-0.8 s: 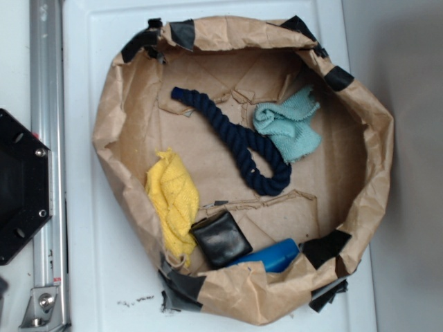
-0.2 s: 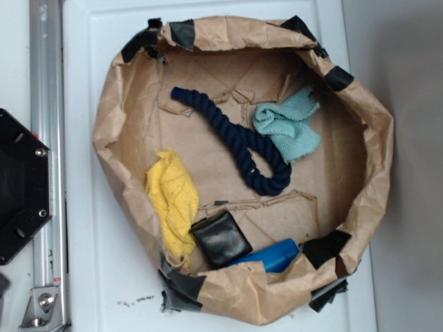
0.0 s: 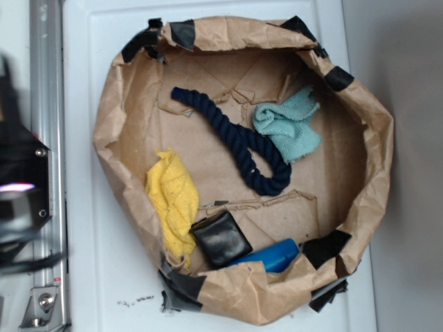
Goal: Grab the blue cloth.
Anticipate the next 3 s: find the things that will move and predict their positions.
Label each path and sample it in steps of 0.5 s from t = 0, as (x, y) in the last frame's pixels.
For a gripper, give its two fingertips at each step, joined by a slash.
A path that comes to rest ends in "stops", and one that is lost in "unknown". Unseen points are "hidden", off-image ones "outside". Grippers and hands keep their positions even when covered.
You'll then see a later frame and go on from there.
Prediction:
light blue cloth: (288, 124) (288, 124) (288, 124) (289, 125) (295, 126) (283, 118) (244, 100)
black robot gripper: outside outside (217, 168)/(216, 96) (262, 162)/(261, 96) (300, 136)/(297, 119) (287, 128)/(284, 111) (246, 111)/(241, 93)

